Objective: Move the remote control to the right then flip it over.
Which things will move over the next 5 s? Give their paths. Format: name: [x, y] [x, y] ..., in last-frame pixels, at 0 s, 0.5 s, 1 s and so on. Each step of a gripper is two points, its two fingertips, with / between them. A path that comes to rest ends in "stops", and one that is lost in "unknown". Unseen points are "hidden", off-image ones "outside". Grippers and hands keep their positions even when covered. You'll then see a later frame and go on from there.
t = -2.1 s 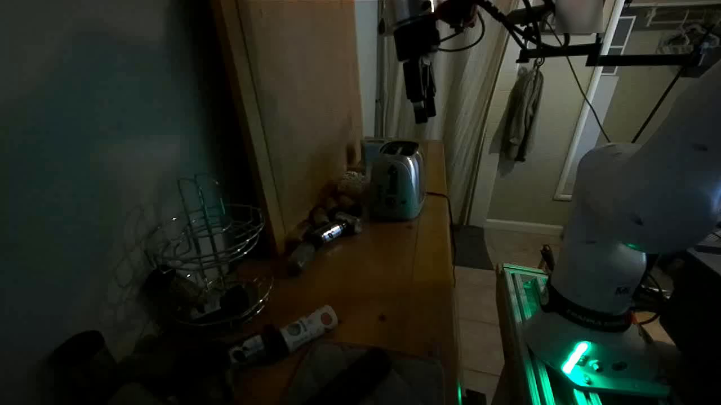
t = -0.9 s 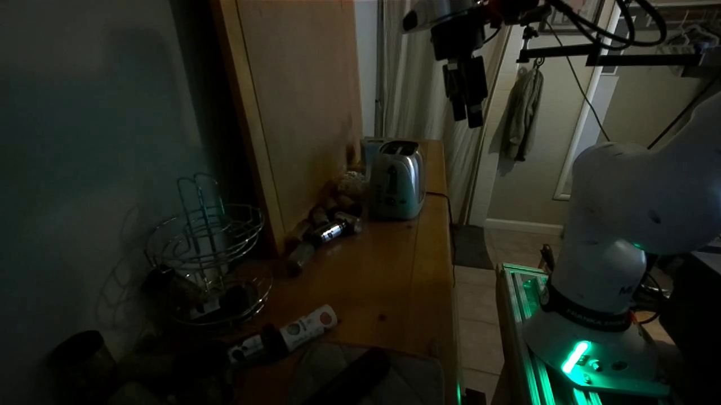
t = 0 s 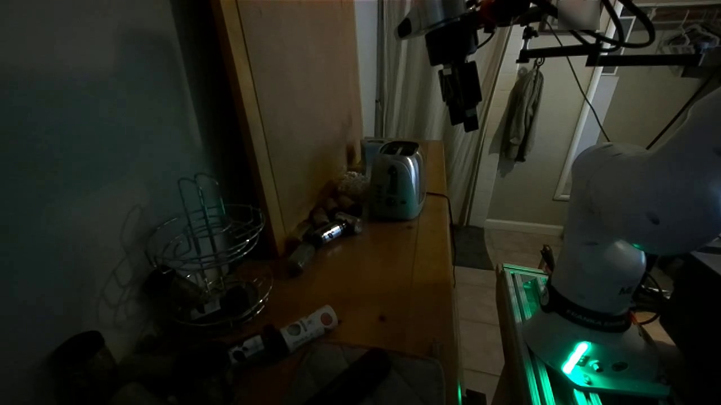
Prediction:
black remote control: [345, 387] [345, 387] [345, 387] [345, 387] [345, 387] [345, 387] [345, 387] [345, 387] [345, 387] [343, 385] [336, 359]
gripper: [458, 123]/[470, 130] [432, 127]/[449, 140] [399, 163]/[428, 187] [396, 169]/[427, 193] [353, 259]/[396, 289] [343, 325]/[393, 353] [348, 346]/[396, 373] [345, 357]/[374, 377] [344, 362]/[371, 380] [346, 364]/[369, 380] [356, 328]/[376, 343]

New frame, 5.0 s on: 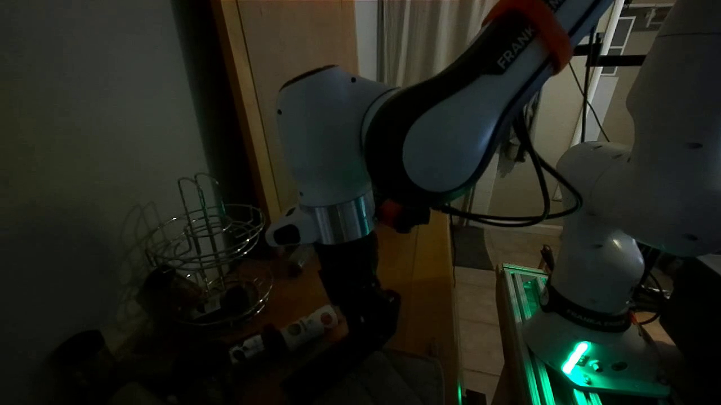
black remote control: [336, 359] [356, 326] [376, 292] [393, 269] [401, 284] [406, 290] [406, 290] [406, 290] [404, 290] [396, 288] [384, 281]
gripper: [356, 328]/[376, 343] [393, 281]/[407, 294] [406, 260]/[413, 272] [410, 251]/[417, 262] [409, 259]/[424, 272] [386, 254]/[408, 275] [360, 258]/[374, 284] [362, 272]/[370, 300] [362, 280]/[366, 296] [355, 280]/[359, 294] [337, 266]/[345, 278]

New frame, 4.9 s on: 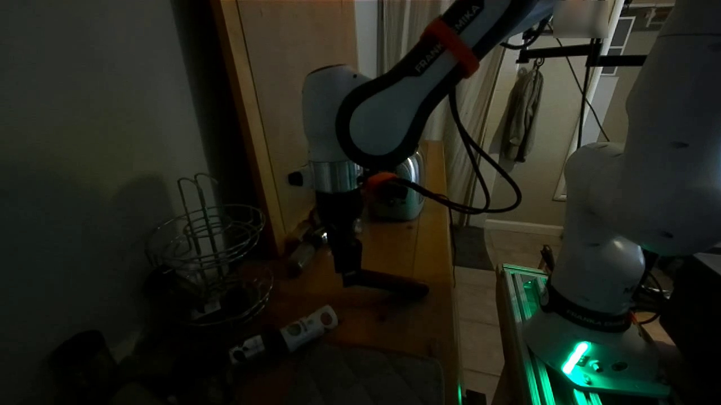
black remote control: [386, 282] [376, 279] [366, 275] [357, 271] [374, 265] [370, 264] [361, 270] [357, 283] [349, 307] [337, 328] [338, 327]
gripper: [342, 270]/[349, 283] [329, 256]/[339, 267] [324, 242]/[336, 253] [330, 236]/[344, 246] [348, 241]/[363, 251] [344, 238]/[360, 249] [339, 234]/[358, 245] [334, 246]/[357, 256] [326, 262]/[355, 272] [313, 281]/[345, 291] [314, 279]/[346, 288]

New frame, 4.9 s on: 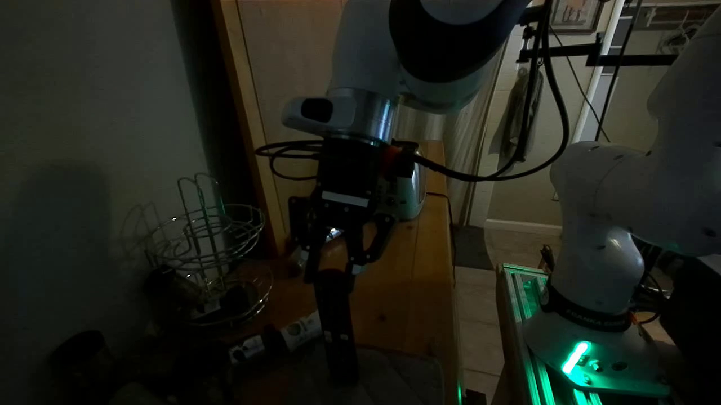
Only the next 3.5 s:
black remote control: [337, 328] [342, 322] [348, 317] [355, 321] [360, 333] stops
gripper: [313, 280]/[345, 290] [323, 268]/[353, 277] [335, 258]/[363, 266] [348, 262]/[373, 269] [365, 276]/[387, 283] [362, 271]/[393, 283] [362, 247]/[399, 271] [359, 234]/[374, 267]

